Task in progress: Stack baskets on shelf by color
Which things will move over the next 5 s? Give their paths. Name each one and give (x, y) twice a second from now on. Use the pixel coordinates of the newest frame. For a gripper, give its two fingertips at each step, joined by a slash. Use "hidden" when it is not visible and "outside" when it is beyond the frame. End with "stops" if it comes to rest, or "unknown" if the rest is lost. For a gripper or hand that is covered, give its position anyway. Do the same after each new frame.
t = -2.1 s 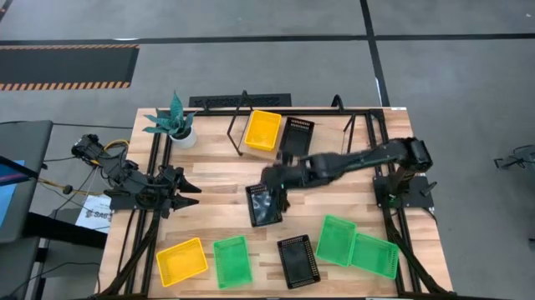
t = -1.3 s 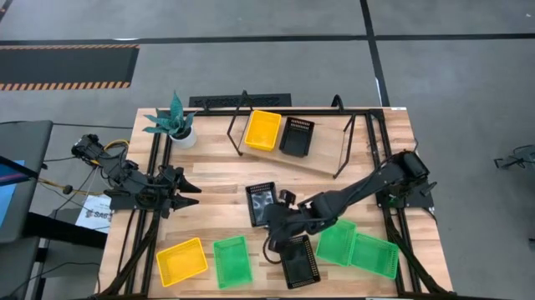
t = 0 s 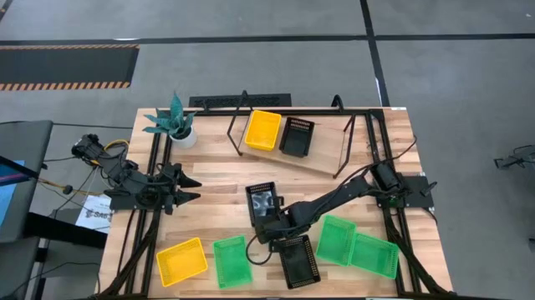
black plastic basket: (263, 204) (263, 205) (284, 161) (297, 138) stops
robot's right gripper: (266, 229)/(266, 220) (260, 226)/(260, 226) (280, 175)/(280, 175) (291, 154)/(291, 154) (289, 150)/(290, 149) (288, 149)/(289, 147) (289, 147)/(290, 145) (289, 149)/(291, 141) (286, 159)/(290, 150) (279, 247)/(281, 237) (285, 283)/(286, 271)

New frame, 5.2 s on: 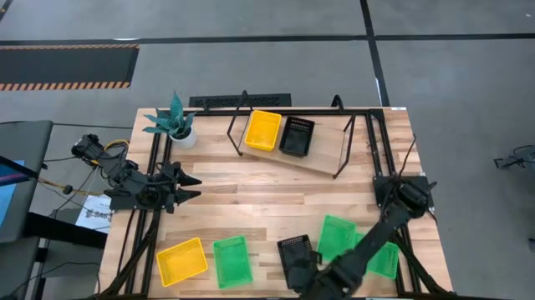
black plastic basket: (298, 262) (297, 259) (296, 256) (296, 250) (297, 223) (298, 168) (299, 133) (298, 125) (299, 125) (298, 129) (298, 130)
robot's right gripper: (297, 293)/(298, 281) (303, 288)/(304, 275) (297, 283)/(298, 271) (297, 276)/(297, 270) (285, 261)/(285, 260) (285, 200)/(285, 200) (296, 146)/(296, 146) stops

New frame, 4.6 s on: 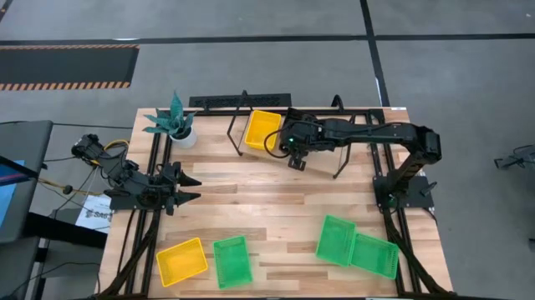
robot's right gripper: (292, 145)/(293, 142) (294, 145)/(295, 142) (294, 145)/(294, 142) (293, 146)/(295, 140) (290, 145)/(292, 138) (282, 179)/(284, 172) (261, 234)/(262, 226) (306, 253)/(310, 246) (318, 261)/(324, 250) (330, 261)/(336, 249) (331, 260)/(337, 249)

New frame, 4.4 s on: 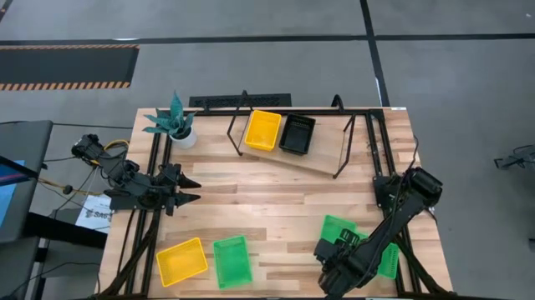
green plastic basket: (336, 240) (335, 242) (333, 244) (332, 246) (311, 196) (298, 152) (320, 133) (326, 136) (330, 139) stops
green plastic basket: (374, 255) (374, 260) (375, 265) (375, 270) stops
robot's right gripper: (328, 263)/(334, 250) (330, 260)/(337, 249) (329, 262)/(335, 252) (322, 264)/(322, 264) (291, 235)/(291, 235) (294, 172)/(294, 172) (314, 153)/(315, 152) (325, 154)/(325, 153) (324, 157)/(324, 156) stops

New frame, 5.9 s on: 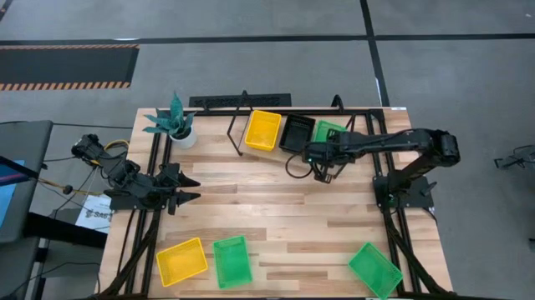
green plastic basket: (375, 270) (375, 270) (375, 270) (375, 270) (375, 270) (375, 270) (374, 271) (354, 261) (320, 234) (307, 220) (309, 219)
robot's right gripper: (324, 157)/(324, 155) (326, 157)/(327, 152) (317, 158)/(320, 151) (314, 199)/(319, 193) (345, 258)/(352, 254) (350, 266)/(356, 265) (356, 281)/(362, 279) (337, 272)/(343, 268) (302, 237)/(306, 233) (305, 239)/(307, 233) (326, 242)/(325, 235)

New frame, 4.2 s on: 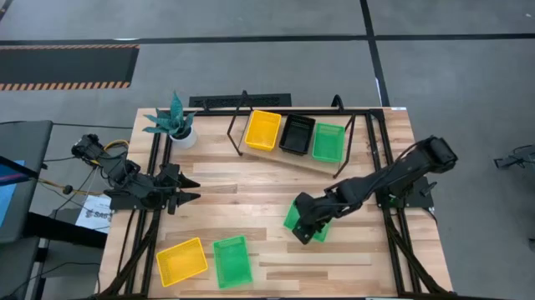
green plastic basket: (307, 221) (308, 220) (309, 219) (310, 218) (310, 219) (310, 220) (309, 220) (308, 220) (292, 208) stops
robot's right gripper: (298, 234)/(301, 230) (318, 238)/(319, 232) (328, 241)/(326, 233) (325, 236)/(322, 225) (305, 236)/(303, 225) (329, 232)/(326, 221) (331, 236)/(327, 227) (329, 236)/(325, 228) (304, 232)/(302, 225) (297, 224)/(296, 214) (303, 237)/(300, 222)

